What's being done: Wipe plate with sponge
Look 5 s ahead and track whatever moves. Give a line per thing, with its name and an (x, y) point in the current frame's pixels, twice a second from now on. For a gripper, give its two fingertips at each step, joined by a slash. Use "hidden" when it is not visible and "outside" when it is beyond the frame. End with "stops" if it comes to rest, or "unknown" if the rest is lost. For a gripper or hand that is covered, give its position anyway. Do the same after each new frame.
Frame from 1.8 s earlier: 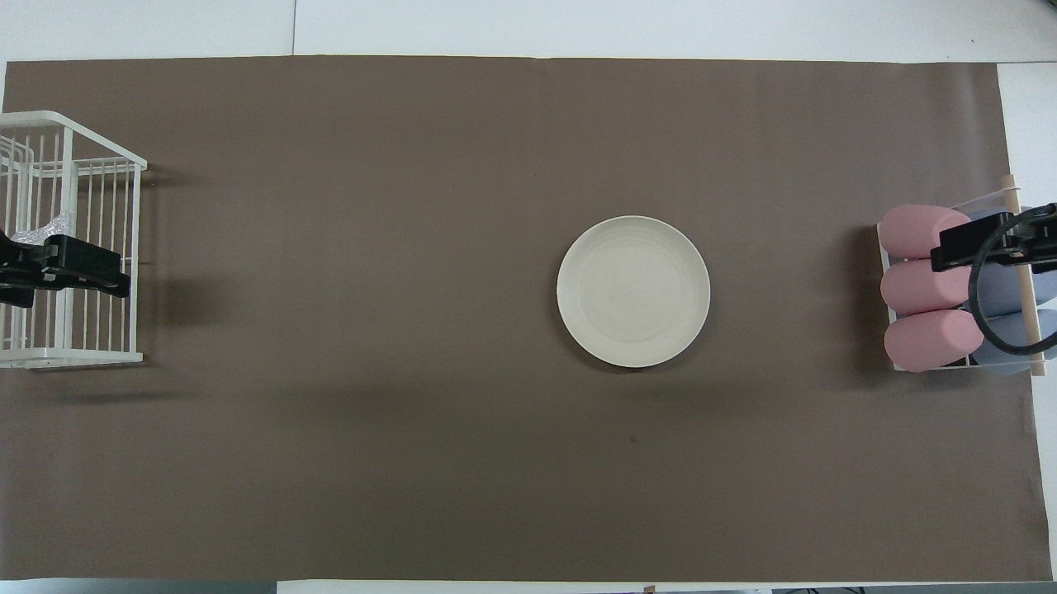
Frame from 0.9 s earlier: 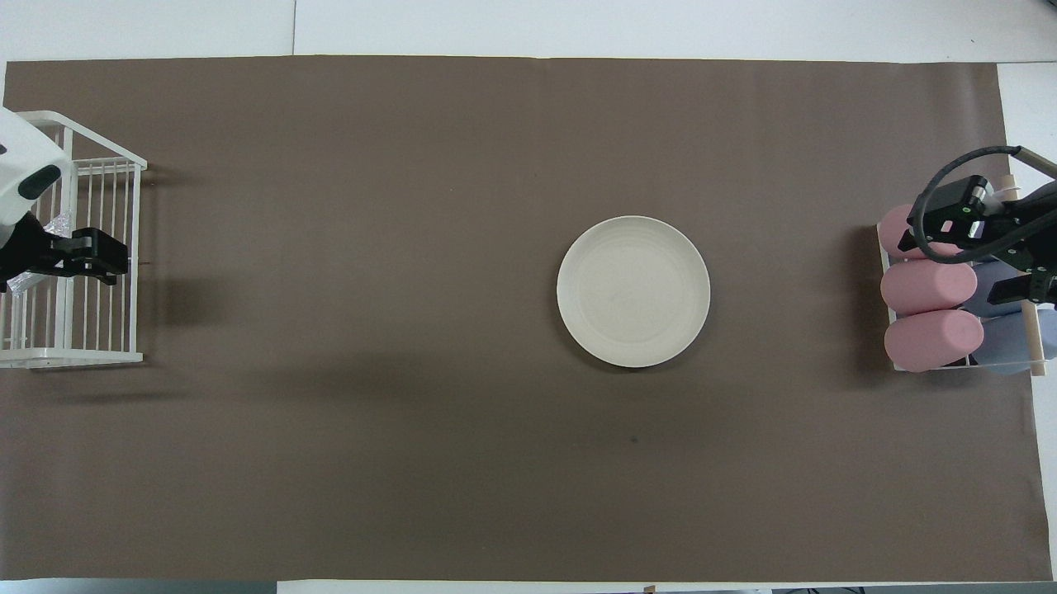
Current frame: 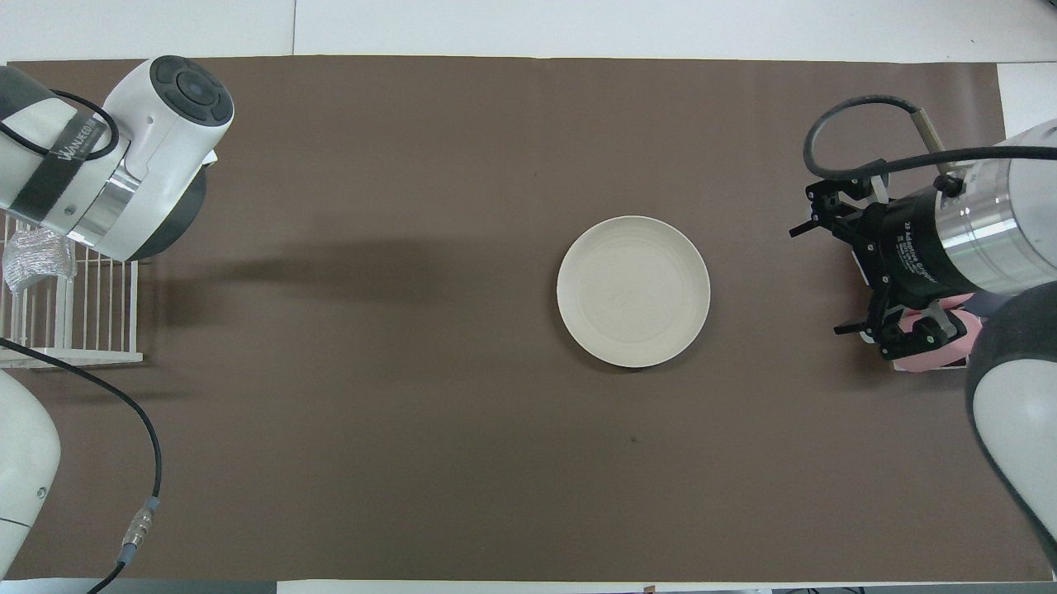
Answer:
silver mesh sponge: (38, 256) (38, 256) (38, 256) (51, 258) (105, 272) (172, 293) (252, 310) (365, 330) (449, 392) (464, 389) (466, 389)
robot's left gripper: (109, 223)/(23, 197) (99, 232)/(13, 205) (83, 232)/(27, 219) (54, 230)/(49, 229) (102, 241)/(96, 241) (135, 259)/(131, 261) (221, 268)/(220, 271) (332, 294)/(332, 297) (419, 362)/(419, 363) (435, 359)/(436, 360) (446, 362)/(446, 363)
robot's right gripper: (838, 321)/(797, 233) (816, 328)/(786, 236) (773, 336)/(748, 242) (737, 331)/(719, 235) (716, 347)/(698, 249) (651, 346)/(637, 252) (609, 347)/(597, 257) (573, 336)/(563, 249) (573, 339)/(564, 251) (563, 392)/(549, 300) (526, 436)/(508, 343)

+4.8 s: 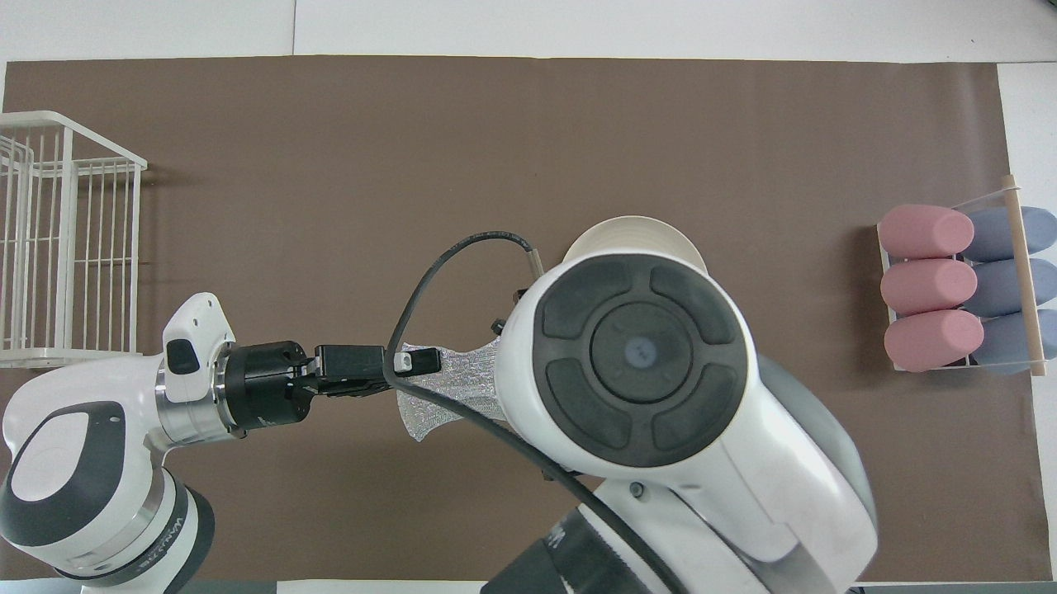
silver mesh sponge: (464, 388) (467, 391) (462, 396) (458, 401) (453, 406) (525, 362) (672, 318) (649, 305) (616, 300) (601, 300) (627, 290)
robot's left gripper: (436, 356)/(437, 357) (448, 365)/(449, 366) (450, 368)/(450, 369) (453, 375)/(454, 376) (453, 380)/(455, 383) (437, 381)/(445, 389) (437, 390)/(427, 400) (385, 409)/(352, 411) (303, 400)/(256, 400) (284, 398)/(232, 400) (284, 397)/(231, 400)
robot's right gripper: (547, 429)/(530, 336) (500, 443)/(481, 352) (497, 443)/(479, 355) (491, 410)/(486, 386) (489, 407)/(487, 395) (560, 357)/(557, 347) (693, 296)/(685, 289) (664, 284)/(657, 280) (625, 289)/(621, 283) (604, 296)/(600, 290) (648, 276)/(644, 271)

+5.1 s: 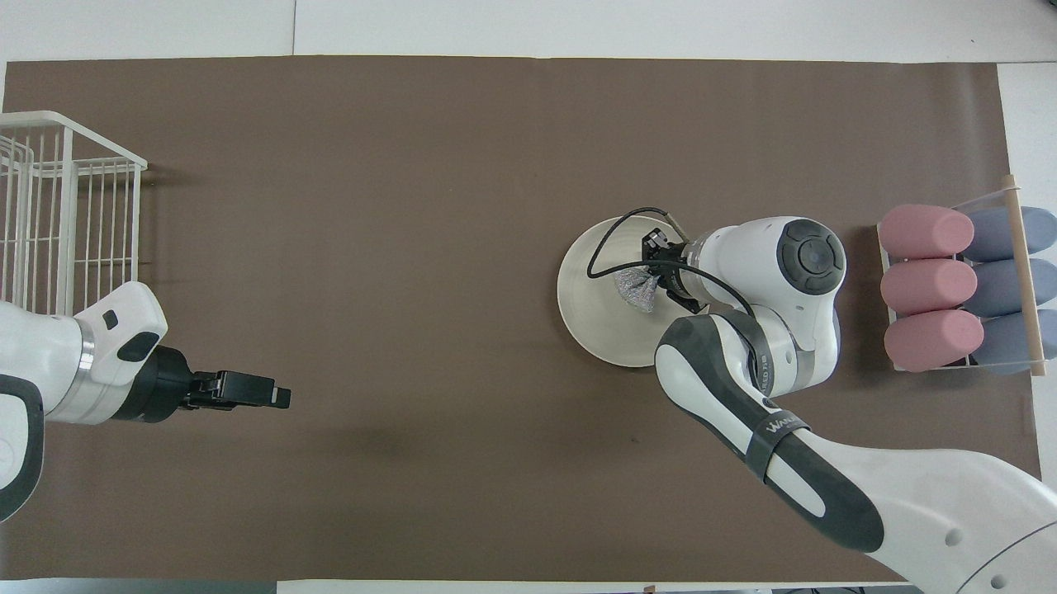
silver mesh sponge: (637, 287) (589, 306) (597, 304) (641, 285) (598, 299) (581, 315) (602, 327) (610, 374) (592, 379) (567, 362) (540, 370)
robot's left gripper: (284, 397)/(231, 400) (284, 397)/(231, 400) (283, 394)/(230, 398) (283, 392)/(230, 397) (284, 388)/(231, 394) (284, 387)/(231, 393) (297, 357)/(261, 377) (332, 315)/(327, 351) (433, 340)/(424, 376) (537, 330)/(515, 380) (557, 313)/(534, 370)
robot's right gripper: (650, 275)/(647, 270) (604, 291)/(601, 286) (609, 289)/(605, 283) (660, 267)/(657, 262) (602, 294)/(599, 288) (598, 304)/(595, 298) (626, 317)/(621, 309) (641, 373)/(637, 362) (627, 369)/(624, 358) (600, 355)/(597, 345) (575, 363)/(573, 352)

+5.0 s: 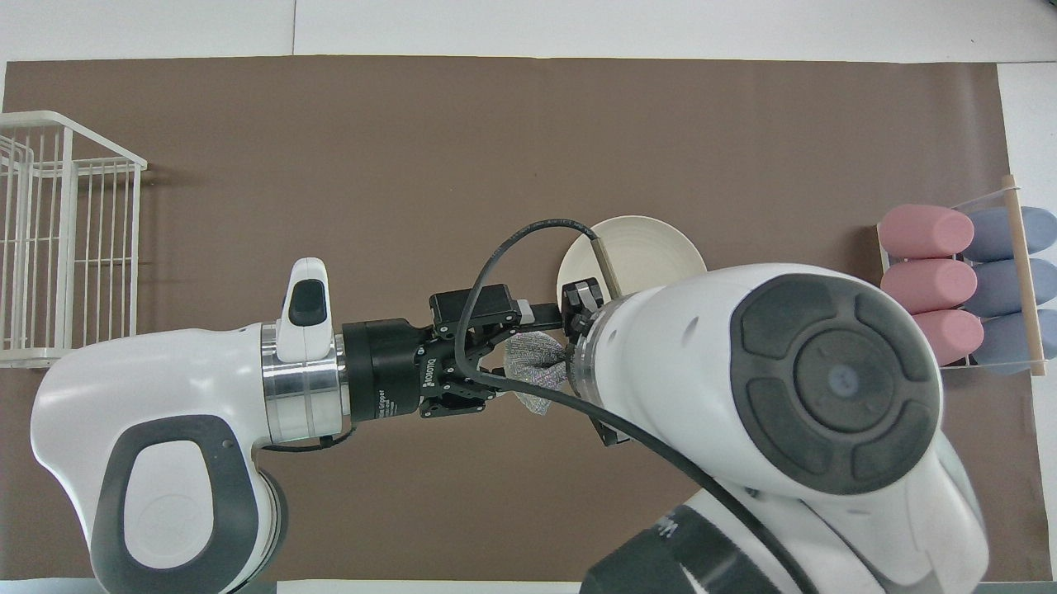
silver mesh sponge: (540, 370) (540, 371) (540, 369) (542, 368) (548, 362) (505, 367) (410, 401) hidden hidden hidden hidden
robot's left gripper: (557, 313)/(535, 370) (549, 316)/(525, 367) (539, 336)/(525, 365) (535, 349)/(533, 352) (529, 344)/(527, 348) (485, 345)/(483, 348) (396, 382)/(392, 383) (297, 392)/(293, 393) (203, 381)/(198, 380) (122, 336)/(117, 335) (44, 269)/(39, 266)
robot's right gripper: (575, 363)/(573, 352) (576, 363)/(573, 352) (576, 362)/(573, 352) (580, 367)/(573, 343) (652, 366)/(606, 286) (816, 280)/(738, 239) (915, 255)/(831, 257) (942, 248)/(853, 264) (962, 250)/(871, 263) (1031, 259)/(939, 261) (1036, 259)/(944, 261)

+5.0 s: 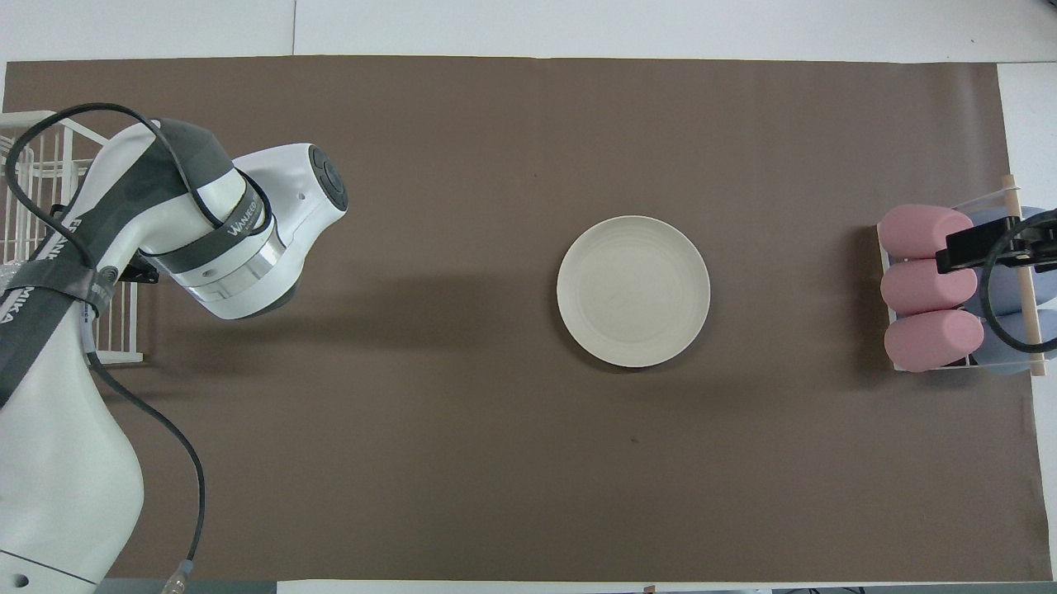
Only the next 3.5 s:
robot's left gripper: (45, 271)/(40, 269) (22, 228)/(16, 226) (40, 232)/(35, 231) (48, 236)/(27, 233) (84, 237)/(3, 226) (109, 243)/(29, 236) (118, 240)/(23, 249) (101, 274)/(7, 292)

